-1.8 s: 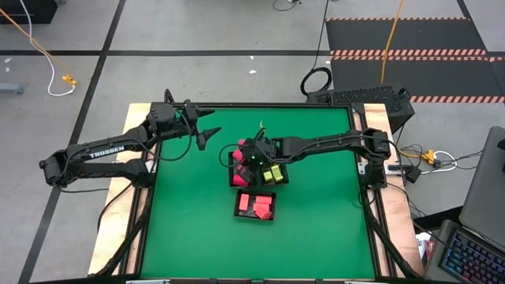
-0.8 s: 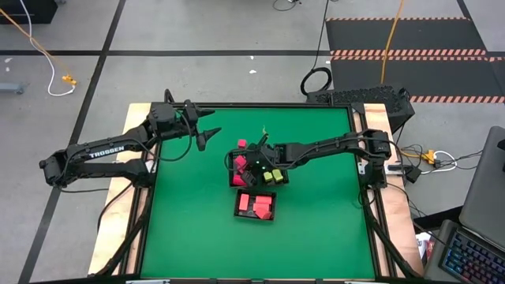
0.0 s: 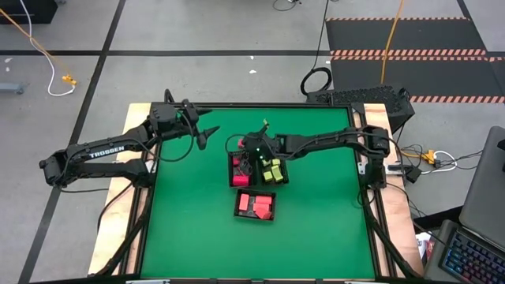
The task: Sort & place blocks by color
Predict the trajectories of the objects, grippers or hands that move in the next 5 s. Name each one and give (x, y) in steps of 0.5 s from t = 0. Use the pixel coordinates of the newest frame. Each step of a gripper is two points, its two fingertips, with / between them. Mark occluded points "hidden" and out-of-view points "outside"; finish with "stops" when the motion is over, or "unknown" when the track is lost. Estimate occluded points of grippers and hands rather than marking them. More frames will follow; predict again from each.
robot's left gripper: (213, 111)/(220, 127) (212, 109)/(220, 125) (206, 107)/(216, 122) (225, 120)/(230, 135) (238, 121)/(239, 137) (238, 126)/(237, 141) (241, 126)/(240, 141) (242, 130)/(241, 145) (242, 135)/(241, 150) (244, 136)/(243, 151) (242, 137)/(241, 145)
robot's right gripper: (237, 157)/(243, 151) (245, 135)/(250, 128) (250, 140)/(256, 132) (254, 136)/(261, 128) (282, 141)/(288, 133) (289, 143)/(294, 135) stops

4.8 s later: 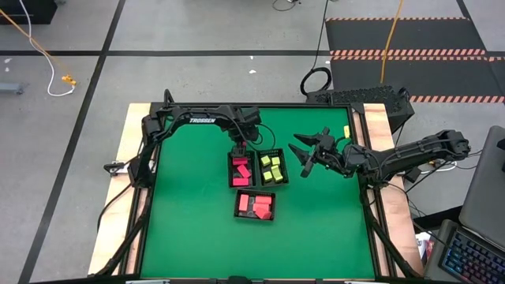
small pink cube: (241, 144) hidden hidden hidden hidden hidden (252, 136) (252, 137) (252, 137) (252, 138) (249, 139)
robot's left gripper: (243, 137)/(242, 149) (240, 137)/(239, 143) (240, 133)/(239, 139) (246, 128)/(245, 135) (242, 141)/(242, 149) (243, 154)/(243, 155) (245, 132)/(246, 136) (254, 116)/(263, 127) (249, 124)/(255, 132) (249, 129)/(254, 137) (241, 127)/(246, 136)

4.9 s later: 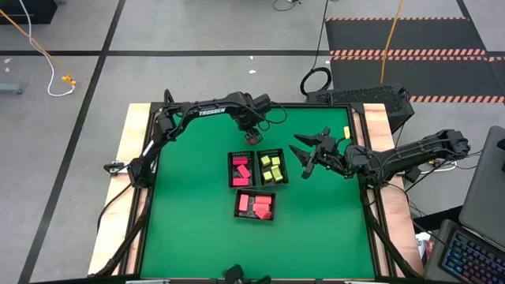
small pink cube: (251, 140) (241, 137) (239, 136) (238, 136) (237, 135) (198, 181) (189, 190) (189, 190) (189, 190) (189, 190) hidden
robot's left gripper: (246, 129)/(251, 137) (237, 125)/(241, 133) (239, 127)/(244, 135) (238, 127)/(245, 138) (239, 130)/(242, 135) (239, 132)/(240, 133) (228, 120)/(231, 126) (210, 133)/(213, 140) (202, 152)/(204, 160) (189, 170)/(192, 180) (183, 177)/(186, 192)

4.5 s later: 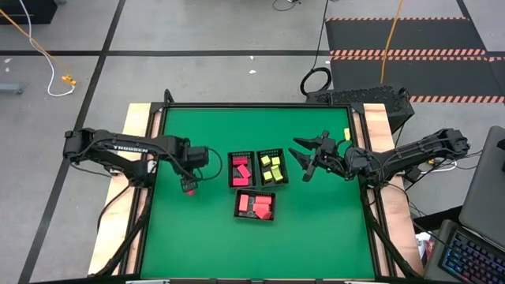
small pink cube: (189, 190) hidden hidden hidden hidden (238, 170) stops
robot's left gripper: (189, 170)/(192, 180) (183, 177)/(186, 192) (188, 179)/(189, 195) (187, 184)/(188, 197) (187, 189)/(188, 195) (231, 168)/(232, 174) (239, 163)/(241, 174) (238, 140)/(243, 159) (220, 139)/(223, 154) (197, 141)/(199, 151) (194, 155)/(194, 155)
robot's right gripper: (290, 148)/(294, 140) (290, 148)/(294, 140) (290, 148)/(294, 140) (290, 148)/(294, 140) (290, 148)/(294, 139) (290, 148)/(295, 139) (290, 148)/(294, 139) (291, 146)/(296, 138) (299, 160)/(302, 149) (317, 154)/(318, 150) (323, 156)/(323, 156)

